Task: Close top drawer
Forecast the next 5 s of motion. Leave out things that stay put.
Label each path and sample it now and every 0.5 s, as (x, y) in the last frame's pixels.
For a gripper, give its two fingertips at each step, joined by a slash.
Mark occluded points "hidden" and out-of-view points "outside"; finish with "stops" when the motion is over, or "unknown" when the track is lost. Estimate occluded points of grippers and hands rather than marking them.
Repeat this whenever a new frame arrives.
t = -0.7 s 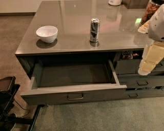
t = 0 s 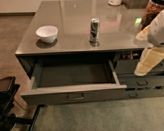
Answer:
robot gripper: (136, 38)/(137, 74) (123, 65)/(123, 79) (118, 75)/(118, 80) (116, 80)/(116, 83) (111, 91)/(111, 93) (108, 98)/(108, 100) (107, 97)/(107, 100) (100, 97)/(100, 100) (98, 98)/(98, 100) stops

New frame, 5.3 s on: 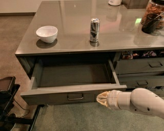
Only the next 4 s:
gray drawer with metal handle: (74, 82) (74, 81) (74, 78) (73, 75) (73, 72) (73, 69) (73, 66) stops
robot gripper: (97, 97)/(97, 100) (97, 95)/(97, 97) (96, 91)/(96, 93) (95, 87)/(95, 89) (94, 83)/(94, 85) (93, 79)/(94, 81) (93, 74)/(93, 76) (93, 75)/(93, 77) (93, 80)/(93, 82)

